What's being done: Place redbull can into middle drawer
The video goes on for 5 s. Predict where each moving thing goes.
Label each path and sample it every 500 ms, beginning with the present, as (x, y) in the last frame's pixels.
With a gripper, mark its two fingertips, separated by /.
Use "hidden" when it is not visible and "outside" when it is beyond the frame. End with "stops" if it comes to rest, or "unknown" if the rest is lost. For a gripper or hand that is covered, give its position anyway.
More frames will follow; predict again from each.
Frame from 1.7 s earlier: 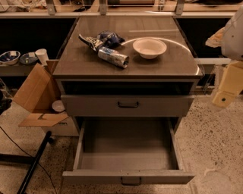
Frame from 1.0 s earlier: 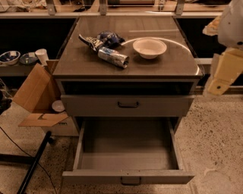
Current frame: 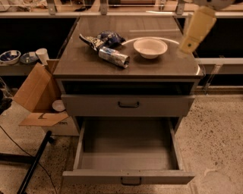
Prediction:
robot gripper with yellow fingers: (182, 56)/(181, 46) (162, 48)/(162, 37) (148, 45)/(148, 34) (137, 46)/(137, 33) (132, 50)/(131, 36) (127, 58)/(126, 41) (118, 69)/(118, 49) (110, 75)/(111, 53) (105, 75)/(107, 53) (102, 75)/(105, 53) (102, 74)/(105, 53)

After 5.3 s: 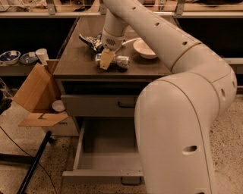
silver and blue Red Bull can: (112, 61) (122, 59) (128, 68) (131, 80) (131, 96) (130, 113) (130, 127) (129, 130) (127, 134) stops
robot gripper with yellow fingers: (103, 72)/(106, 58) (112, 70)/(114, 58) (116, 78)/(119, 66) (118, 90)/(121, 78) (117, 105)/(121, 94) (117, 121)/(121, 110) (118, 132)/(122, 123) (117, 135)/(121, 126) (115, 138)/(120, 129) stops

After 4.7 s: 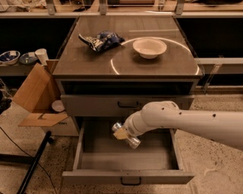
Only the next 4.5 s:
silver and blue Red Bull can: (126, 135) (125, 133) (125, 131) (129, 138) (133, 143) (136, 146) (140, 147) (143, 149) (141, 150) (138, 151)
robot gripper with yellow fingers: (115, 139)/(120, 130) (115, 138)/(119, 129) (115, 136)/(119, 127) (120, 142)/(124, 134) (124, 147)/(128, 139) (127, 150)/(131, 142) (132, 152)/(135, 143) (136, 154)/(139, 145) (136, 160)/(140, 145) (135, 164)/(141, 145)

